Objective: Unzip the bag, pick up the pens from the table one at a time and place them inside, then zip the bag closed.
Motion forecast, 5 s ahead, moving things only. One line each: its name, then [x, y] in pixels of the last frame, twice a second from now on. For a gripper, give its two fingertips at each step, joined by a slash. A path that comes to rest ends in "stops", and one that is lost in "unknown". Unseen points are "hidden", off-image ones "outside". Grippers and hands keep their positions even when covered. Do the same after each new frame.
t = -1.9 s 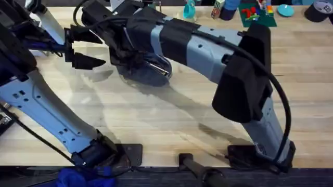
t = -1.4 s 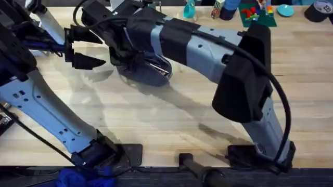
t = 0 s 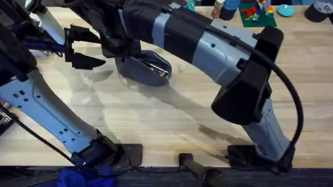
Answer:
robot's left gripper: [102, 42]/[105, 58] [102, 42]/[105, 59] [102, 42]/[105, 58] [103, 42]/[105, 59] [120, 41]/[120, 57] [124, 44]/[123, 57] [124, 52]/[124, 53] stops
robot's right gripper: [125, 54]/[125, 54] [125, 54]/[125, 54] [125, 54]/[125, 54] [125, 54]/[125, 54] [125, 54]/[125, 54] [125, 54]/[125, 54] [125, 53]/[126, 53] [128, 54]/[128, 54] [141, 62]/[141, 62] [147, 65]/[147, 65] [147, 66]/[147, 66]

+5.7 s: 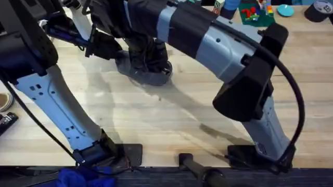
robot's right gripper: [158, 70]/[158, 70] [162, 64]/[162, 64] [165, 55]/[165, 55] [169, 47]/[169, 47] [185, 56]/[185, 56] [191, 67]/[191, 67] [176, 67]/[205, 68] [171, 67]/[201, 70] [151, 52]/[183, 58] [140, 54]/[173, 59] [132, 52]/[166, 57]

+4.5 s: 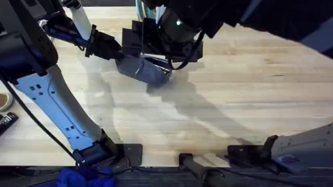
robot's right gripper: [140, 54]/[173, 59] [132, 52]/[166, 57] [125, 45]/[159, 53] [117, 55]/[148, 61] [121, 63]/[149, 67] [126, 65]/[152, 69] [128, 63]/[153, 67] [130, 62]/[153, 66] [139, 61]/[152, 63] [144, 63]/[147, 64] [145, 62]/[145, 62]

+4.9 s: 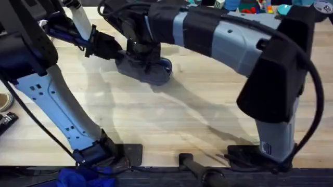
robot's right gripper: [145, 63]/[145, 63] [146, 62]/[146, 62] [148, 64]/[149, 64] [151, 65]/[151, 65] [154, 67]/[154, 67] [157, 69]/[157, 69] [159, 68]/[159, 68] [164, 70]/[164, 70] [170, 73]/[170, 73] [181, 80]/[181, 80] [185, 90]/[185, 90]

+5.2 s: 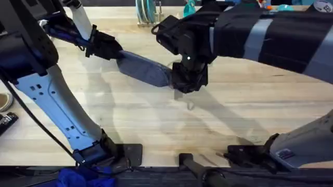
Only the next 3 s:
robot's left gripper: [124, 53]/[124, 53] [124, 53]/[124, 53] [124, 52]/[124, 53] [125, 44]/[123, 61] [125, 43]/[123, 60] [116, 38]/[115, 54] [98, 22]/[103, 40]
robot's right gripper: [185, 90]/[185, 90] [185, 86]/[185, 86] [175, 74]/[203, 78] [175, 74]/[204, 77] [174, 73]/[203, 76] [175, 66]/[204, 69] [176, 61]/[205, 63]

